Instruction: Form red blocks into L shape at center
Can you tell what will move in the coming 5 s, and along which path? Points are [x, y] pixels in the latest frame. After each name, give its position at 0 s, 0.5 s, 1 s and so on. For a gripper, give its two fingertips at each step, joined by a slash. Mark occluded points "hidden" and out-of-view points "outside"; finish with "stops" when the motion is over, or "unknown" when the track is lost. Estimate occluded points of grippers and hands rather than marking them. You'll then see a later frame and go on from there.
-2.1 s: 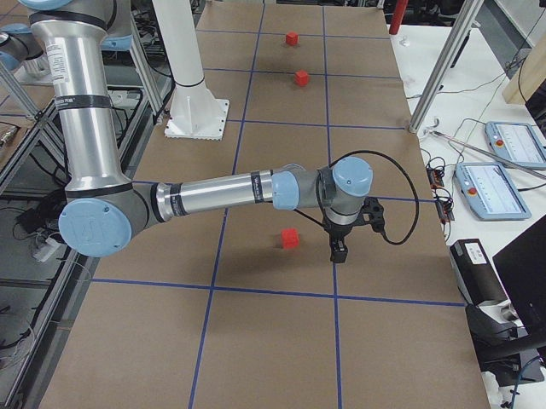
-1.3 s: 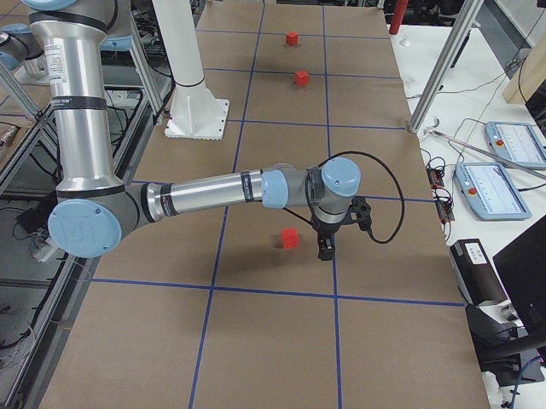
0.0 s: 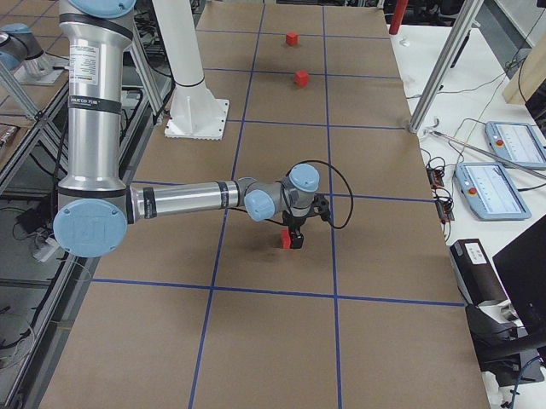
red cube: [290, 239] [290, 235] [290, 232] [298, 190] [306, 138] [298, 110] [294, 113] [291, 118] stops
robot's left gripper: outside outside outside outside outside outside outside outside outside [308, 14]/[309, 18] [300, 45]/[305, 52]
robot's right gripper: [286, 225]/[292, 246] [288, 229]/[292, 251] [288, 228]/[290, 242] [300, 195]/[301, 208] [307, 135]/[306, 145] [298, 106]/[296, 115] [293, 110]/[291, 118] [290, 115]/[289, 123] [289, 117]/[287, 125] [290, 108]/[288, 122] [297, 107]/[295, 122]

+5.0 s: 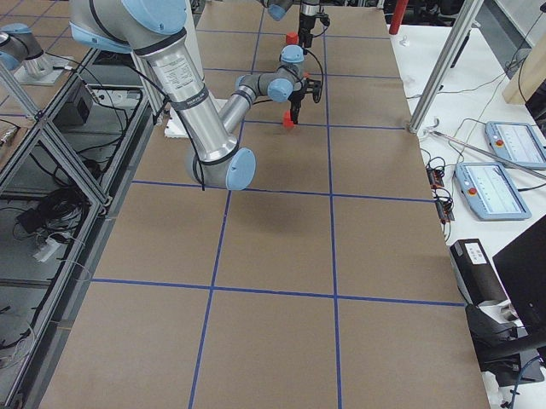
robot's left gripper: [299, 47]/[304, 54] [296, 62]/[302, 70] [298, 68]/[305, 77] [299, 71]/[306, 80] [298, 75]/[303, 82] [302, 81]/[306, 87] [316, 95]/[317, 101] [314, 110]/[314, 117] [307, 115]/[306, 123] [304, 116]/[303, 123] [301, 117]/[300, 124]
robot's right gripper: [298, 108]/[295, 123] [301, 117]/[299, 133] [302, 119]/[300, 135] [302, 120]/[300, 135] [304, 119]/[302, 135] [311, 127]/[309, 144] [315, 137]/[314, 155] stops

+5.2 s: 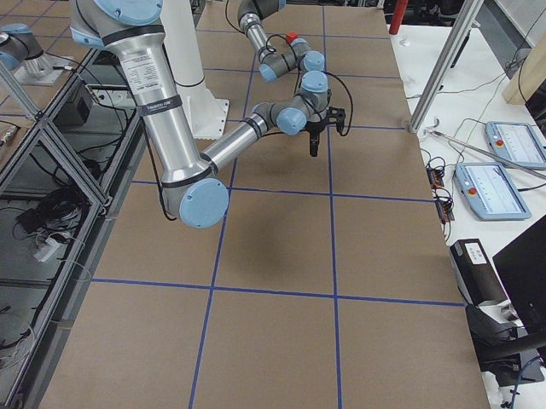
robot's left gripper: [301, 117]/[300, 124] [301, 117]/[299, 124] [300, 117]/[299, 125] [300, 117]/[299, 125] [299, 113]/[298, 126] [301, 101]/[300, 113] [298, 68]/[296, 78] [302, 35]/[296, 44] [302, 25]/[292, 33] [298, 28]/[289, 35] [297, 30]/[288, 37]

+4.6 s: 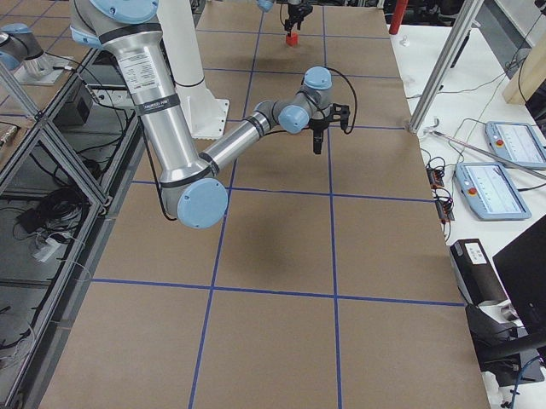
red cube: [292, 39] [292, 39] [292, 39] [296, 42] [301, 45] [298, 61] [293, 84] [298, 97] [301, 106] stops
robot's left gripper: [297, 29]/[289, 35] [297, 31]/[288, 37] [296, 33]/[289, 38] [301, 36]/[297, 40] [306, 36]/[305, 41] [296, 56]/[300, 62] [289, 81]/[298, 86] [293, 96]/[303, 98] [295, 102]/[305, 103] [296, 105]/[306, 107] [296, 107]/[306, 108]
robot's right gripper: [320, 135]/[318, 153] [319, 136]/[318, 155] [319, 149]/[318, 168] [317, 172]/[319, 194] [315, 183]/[318, 206] [313, 191]/[315, 215] [310, 198]/[313, 222] stops

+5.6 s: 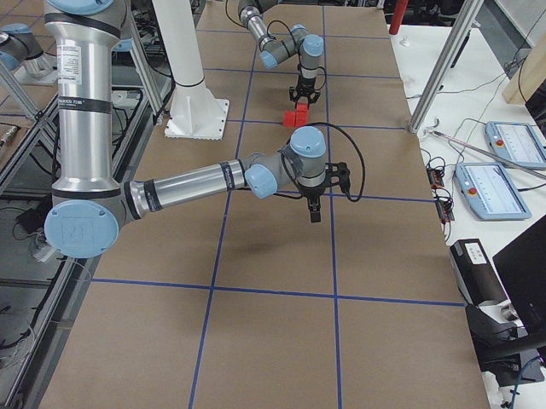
robot's left gripper: [296, 107]/[306, 108] [295, 107]/[306, 109] [295, 108]/[305, 109] [294, 108]/[305, 109] [295, 108]/[306, 109] [295, 108]/[306, 110] [291, 107]/[309, 109] [290, 100]/[308, 103] [275, 65]/[289, 72] [283, 28]/[288, 36] [299, 0]/[297, 6]
robot's right gripper: [313, 196]/[316, 220] [313, 195]/[316, 220] [313, 195]/[316, 220] [313, 195]/[316, 220] [313, 195]/[316, 220] [313, 195]/[316, 220] [314, 194]/[317, 218] [314, 194]/[317, 218] [314, 197]/[317, 222] [315, 210]/[317, 235] [315, 225]/[317, 251]

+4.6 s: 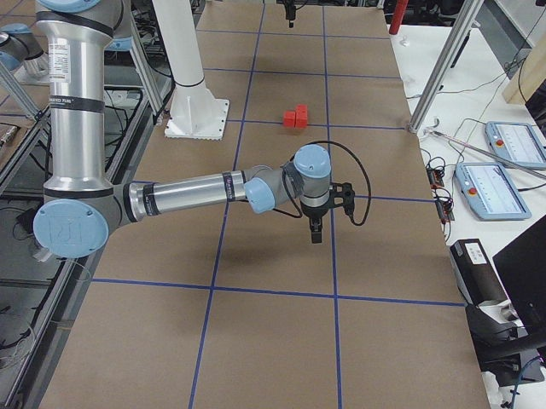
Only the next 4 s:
robot's left gripper: [288, 19]/[291, 27] outside/[298, 3] outside stops
robot's right gripper: [315, 214]/[317, 240] [316, 226]/[317, 253] [315, 228]/[315, 256] [313, 231]/[313, 259] [313, 237]/[314, 266] stops

